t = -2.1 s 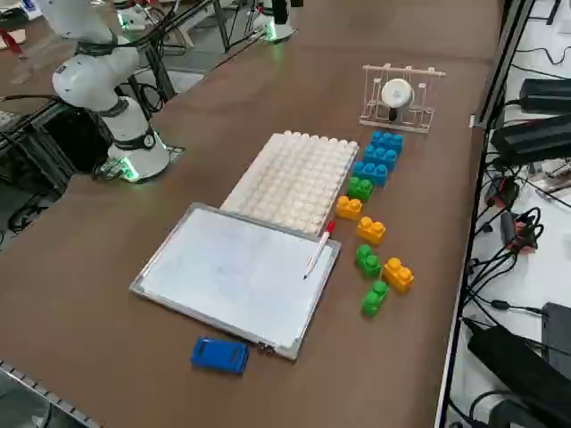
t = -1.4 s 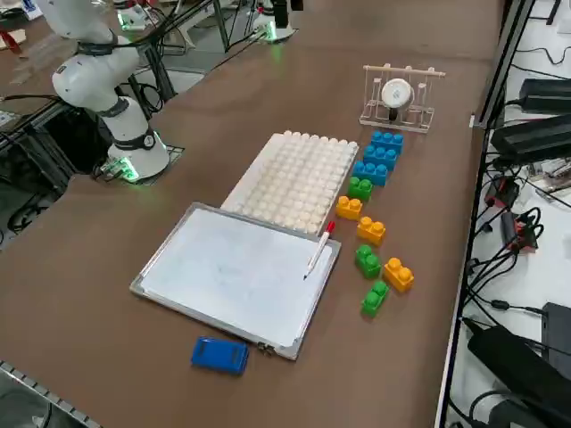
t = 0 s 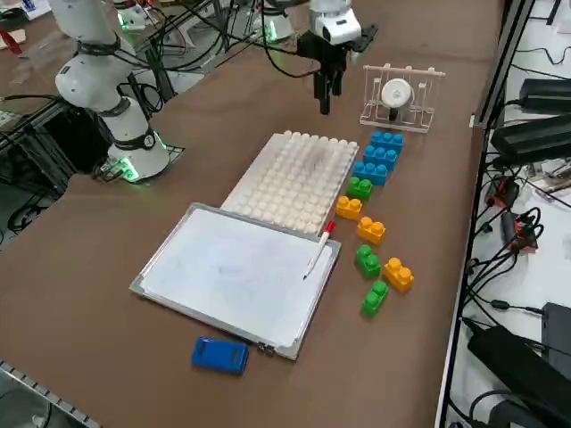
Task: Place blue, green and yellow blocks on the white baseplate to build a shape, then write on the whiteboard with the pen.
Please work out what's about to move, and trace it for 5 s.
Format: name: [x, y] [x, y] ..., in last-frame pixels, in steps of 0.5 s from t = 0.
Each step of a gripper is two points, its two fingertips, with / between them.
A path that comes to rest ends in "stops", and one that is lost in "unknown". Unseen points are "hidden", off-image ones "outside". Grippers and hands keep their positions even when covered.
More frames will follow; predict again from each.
blue toy block: [380, 158] [380, 158] [380, 158] [380, 158] [380, 158] [380, 158] [380, 158] [380, 158] [381, 157] [382, 149] [381, 121]
gripper: [325, 114]/[337, 95] [338, 130]/[351, 111] [350, 141]/[362, 122] [369, 145]/[379, 126] [376, 153]/[386, 134] [381, 157]/[390, 138] [382, 165]/[391, 146] [382, 167]/[389, 152] [385, 165]/[389, 156] [389, 161]/[392, 153] [388, 128]/[387, 120]

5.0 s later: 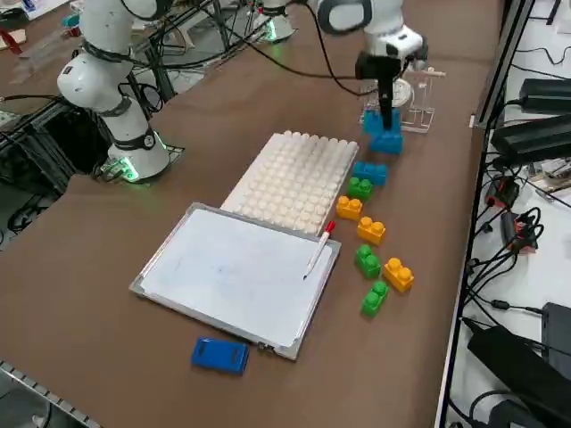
blue toy block: [381, 121] [360, 109] [337, 110] [312, 122] [288, 134] [285, 136] [282, 138] [276, 143] [261, 155] [261, 159] [262, 160]
gripper: [388, 128]/[387, 120] [369, 108]/[366, 102] [341, 116]/[337, 110] [310, 127]/[303, 122] [298, 135]/[289, 131] [296, 138]/[285, 133] [297, 134]/[285, 131] [284, 141]/[272, 138] [271, 153]/[260, 149] stops

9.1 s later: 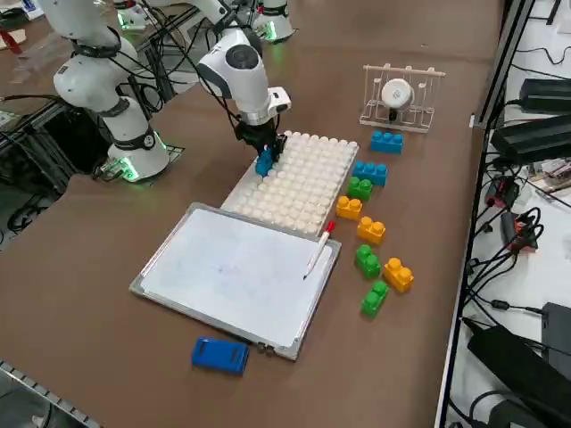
gripper: [275, 160]/[264, 158] [275, 160]/[264, 158] [275, 161]/[264, 157] [283, 162]/[263, 157] [289, 157]/[263, 151] [291, 129]/[265, 122] [297, 122]/[277, 108] [303, 133]/[297, 110] [310, 148]/[318, 124] [324, 168]/[331, 145] [346, 173]/[352, 151]

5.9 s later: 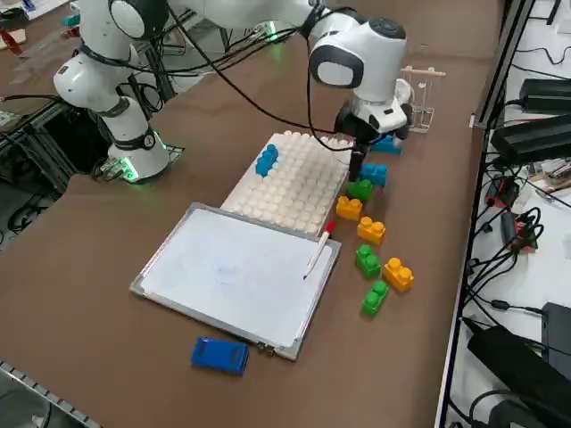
green toy block: [360, 189] [360, 189] [360, 189] [360, 189] [360, 189] [360, 189] [360, 189] [356, 184] [346, 173] [336, 162] [321, 156]
gripper: [352, 181]/[359, 159] [350, 192]/[356, 170] [351, 195]/[358, 174] [355, 198]/[361, 177] [357, 199]/[363, 180] [359, 197]/[364, 182] [361, 195]/[364, 183] [362, 194]/[365, 185] [364, 191]/[366, 182] [345, 169]/[348, 160] [320, 160]/[324, 151]

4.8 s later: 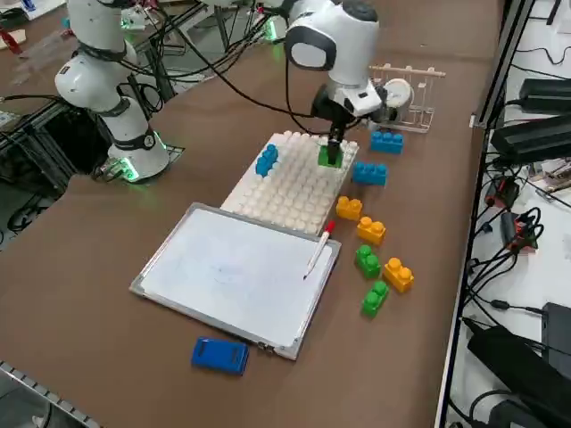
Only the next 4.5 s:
green toy block: [331, 156] [311, 156] [299, 156] [293, 155] [288, 155] stops
gripper: [332, 162]/[335, 153] [308, 162]/[312, 153] [298, 159]/[303, 151] [290, 159]/[296, 151] [288, 158]/[293, 150] [287, 158]/[292, 150] [287, 158]/[292, 150] stops

